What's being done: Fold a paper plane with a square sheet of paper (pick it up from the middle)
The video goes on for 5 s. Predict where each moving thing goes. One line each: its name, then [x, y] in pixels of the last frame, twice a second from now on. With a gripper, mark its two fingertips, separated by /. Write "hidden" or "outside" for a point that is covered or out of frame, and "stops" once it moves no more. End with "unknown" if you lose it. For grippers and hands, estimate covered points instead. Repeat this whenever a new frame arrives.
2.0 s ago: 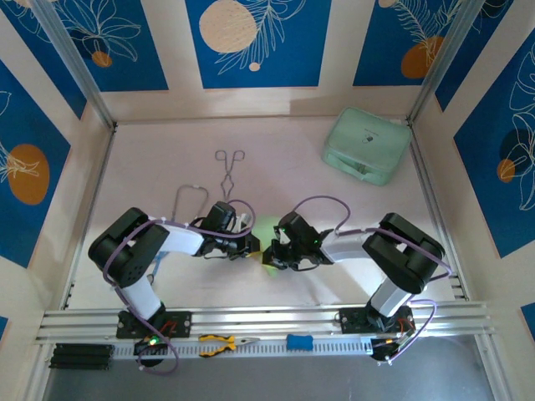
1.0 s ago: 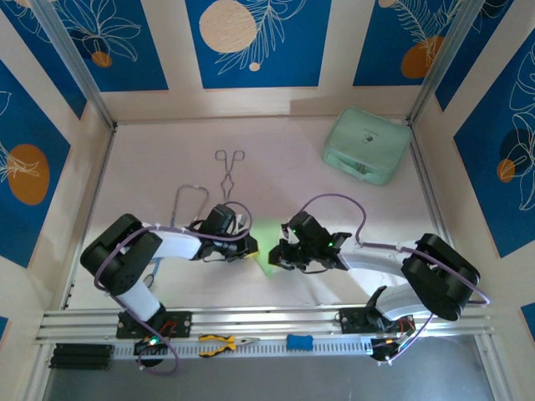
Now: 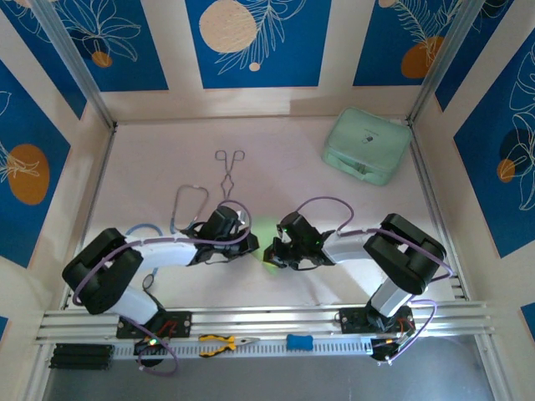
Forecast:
robot's left gripper: [258, 246]/[258, 246] [259, 253]/[260, 253] [250, 246]/[251, 246] [240, 240]/[241, 240] [259, 248]/[260, 248] [259, 250]/[260, 250] [259, 249]/[259, 249] [259, 250]/[260, 250] [247, 239]/[256, 236] [243, 239]/[252, 235] [243, 240]/[252, 235]
robot's right gripper: [265, 260]/[265, 260] [265, 259]/[266, 260] [266, 259]/[266, 259] [269, 259]/[269, 259] [273, 259]/[273, 259] [268, 251]/[268, 251] [276, 263]/[276, 263] [288, 263]/[290, 263] [285, 257]/[291, 259] [277, 249]/[283, 250] [278, 245]/[283, 247]

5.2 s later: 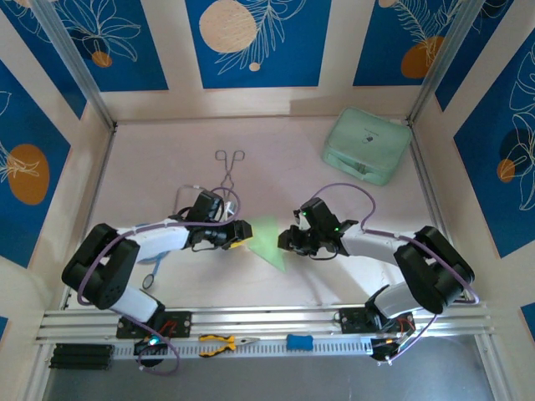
robot's left gripper: [243, 240]/[252, 236] [242, 238]/[251, 233] [243, 238]/[253, 232] [250, 234]/[257, 227] [255, 227]/[256, 226] [250, 223]/[250, 223] stops
robot's right gripper: [279, 245]/[285, 247] [278, 246]/[281, 247] [281, 245]/[282, 245] [282, 244]/[283, 244] [283, 246]/[290, 248] [275, 253]/[287, 248] [270, 254]/[280, 244] [265, 251]/[275, 241] [265, 253]/[274, 241] [269, 249]/[278, 240] [270, 248]/[275, 242]

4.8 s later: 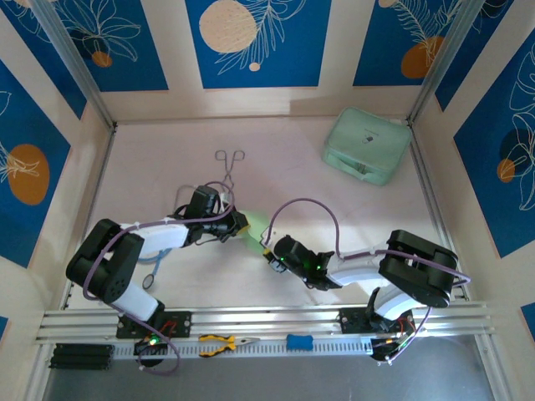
robot's left gripper: [249, 225]/[249, 225] [249, 226]/[249, 225] [249, 226]/[249, 225] [249, 226]/[249, 225] [249, 226]/[249, 225] [249, 226]/[249, 226] [249, 226]/[249, 226] [249, 226]/[249, 226] [245, 228]/[251, 222] [237, 225]/[245, 219] [242, 224]/[244, 223]

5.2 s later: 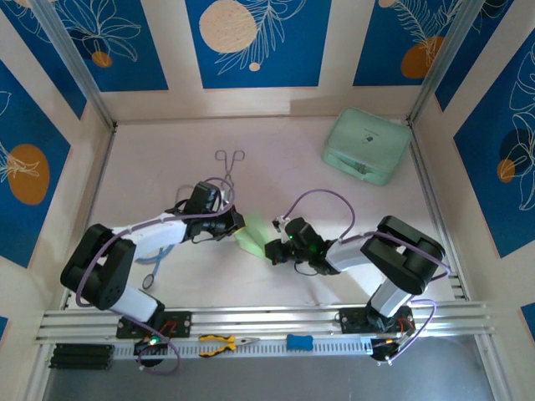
robot's left gripper: [245, 226]/[246, 226] [249, 235]/[249, 235] [249, 238]/[250, 237] [250, 238]/[250, 238] [248, 240]/[248, 240] [248, 240]/[249, 239] [248, 240]/[249, 239] [250, 234]/[251, 234] [251, 230]/[254, 229] [241, 230]/[256, 221] [243, 231]/[259, 221]

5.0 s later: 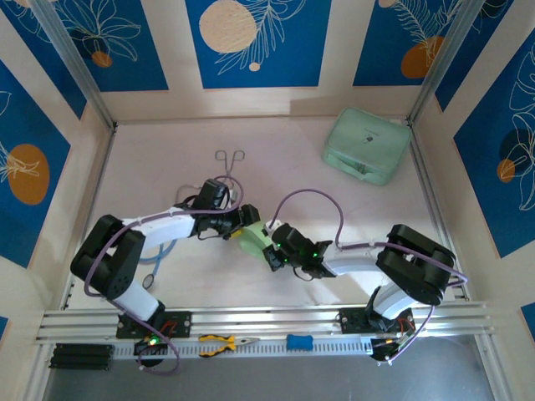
robot's left gripper: [243, 230]/[259, 221] [249, 229]/[253, 227] [251, 229]/[251, 229] [250, 229]/[251, 229] [250, 229]/[251, 229] [250, 229]/[251, 229] [249, 230]/[250, 230] [249, 232]/[249, 232] stops
robot's right gripper: [267, 249]/[269, 248] [265, 249]/[270, 246] [281, 244]/[283, 243] [277, 255]/[277, 255] [275, 262]/[275, 262] [276, 264]/[276, 264] [275, 265]/[276, 265] [276, 267]/[277, 267] [263, 261]/[272, 253] [258, 255]/[265, 245] [260, 252]/[264, 248]

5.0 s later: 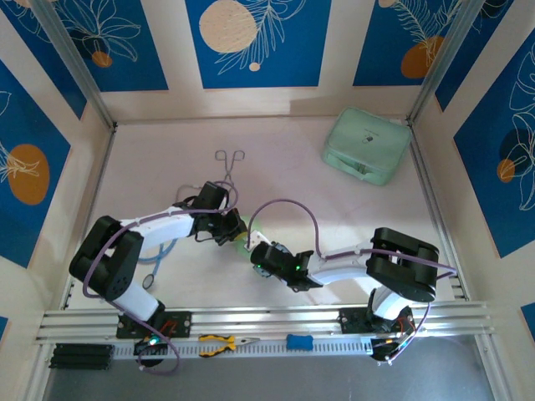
robot's left gripper: [245, 233]/[246, 232] [244, 234]/[245, 233] [237, 233]/[247, 225] [230, 227]/[242, 220] [235, 227]/[237, 226] [249, 226]/[249, 226] [251, 230]/[251, 230] [250, 232]/[251, 231] [250, 232]/[251, 232] [253, 231]/[254, 230] [255, 231]/[257, 230]

